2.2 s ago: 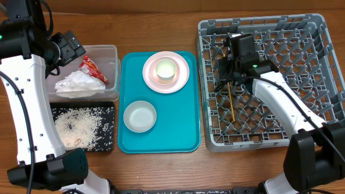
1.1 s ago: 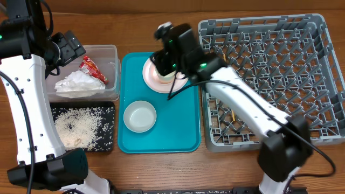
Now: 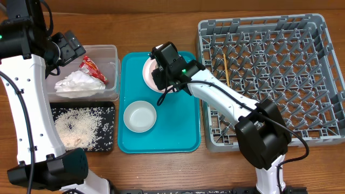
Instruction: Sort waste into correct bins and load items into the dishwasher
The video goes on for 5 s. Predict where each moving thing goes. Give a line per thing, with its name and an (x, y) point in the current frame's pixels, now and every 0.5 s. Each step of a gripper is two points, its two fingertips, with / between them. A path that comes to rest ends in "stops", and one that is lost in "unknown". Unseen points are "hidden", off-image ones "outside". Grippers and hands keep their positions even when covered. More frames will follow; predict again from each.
white cup: hidden hidden hidden hidden hidden hidden (197, 12) (223, 6) (221, 14) (205, 32) (204, 35)
robot's right gripper: (158, 77)/(164, 75) (160, 78)/(164, 75) (161, 79)/(166, 77) (162, 78)/(164, 77) (164, 78)/(164, 78) (164, 65)/(164, 65) (210, 6)/(210, 6) (234, 4)/(234, 4) (231, 12)/(231, 12) (215, 28)/(215, 28) (213, 36)/(213, 36)

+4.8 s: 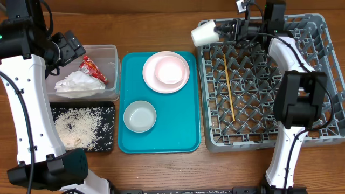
white cup: (205, 34) (202, 36) (211, 34) (212, 40) (214, 45) (215, 48) stops
robot's right gripper: (214, 31)/(214, 31) (213, 38)/(213, 38) (219, 40)/(219, 40) (222, 44)/(223, 45) (242, 45)/(245, 46) (188, 58)/(192, 57) (159, 71)/(164, 67) (161, 80)/(163, 78) (159, 76)/(160, 75) (156, 81)/(160, 79) (157, 84)/(161, 81)

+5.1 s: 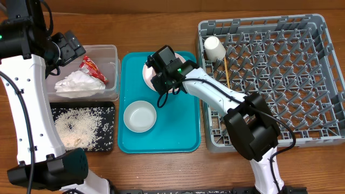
small pink bowl: (171, 68) (171, 68) hidden (215, 47) (215, 60) (217, 68) (222, 67) (225, 68) (226, 74) (226, 79) (226, 81)
robot's right gripper: (158, 85)/(161, 82) (159, 82)/(159, 82) (176, 52)/(176, 52) (222, 36)/(222, 36) (218, 54)/(218, 54) (221, 57)/(221, 57) (230, 56)/(230, 56) (244, 56)/(248, 61) (244, 57)/(250, 61) (166, 84)/(173, 80) (128, 129)/(133, 123)

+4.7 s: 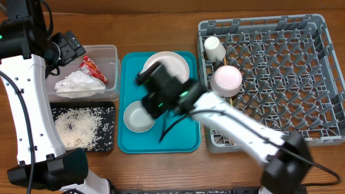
grey bowl: (140, 116) (141, 116) (142, 115) (146, 115) hidden hidden (218, 98) (219, 104) (221, 112) (223, 121) (224, 122)
robot's right gripper: (142, 110)/(149, 104) (129, 132)/(134, 127) (134, 134)/(138, 129) (139, 128)/(139, 128) (161, 113)/(161, 113) (214, 84)/(214, 84) (221, 87)/(221, 87) (223, 104)/(223, 104) (234, 104)/(234, 105) (241, 104)/(246, 108) (223, 114)/(223, 114)

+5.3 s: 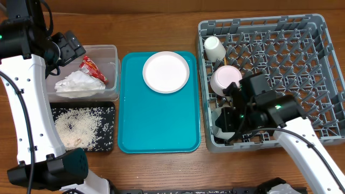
grey bowl: (224, 122) (226, 122) (230, 122) stops
pink plate: (166, 72) (166, 72) (166, 72) (166, 72) (166, 72) (166, 72) (158, 90) (156, 95) (156, 95) (181, 80) (224, 56)
robot's right gripper: (217, 124)/(217, 124) (223, 122)/(223, 122) (238, 113)/(238, 113) (203, 71)/(205, 71) (163, 70)/(166, 69) (163, 84)/(167, 83) (145, 107)/(149, 106) (146, 92)/(153, 88) (170, 84)/(177, 80) (175, 92)/(179, 90) (180, 75)/(180, 75)

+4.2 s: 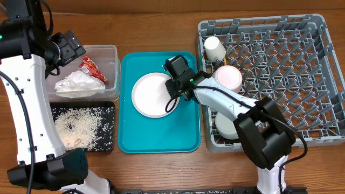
pink plate: (156, 95) (198, 71) (241, 46) (275, 31) (274, 49) (263, 54) (260, 52) stops
robot's right gripper: (172, 88)/(180, 84) (176, 91)/(176, 91) (204, 42)/(204, 42) (303, 33)/(303, 33) (300, 41)/(300, 41) (281, 46)/(282, 46) (260, 47)/(274, 44) (210, 48)/(235, 42) (205, 49)/(230, 43) (205, 49)/(229, 44) (214, 29)/(243, 18)

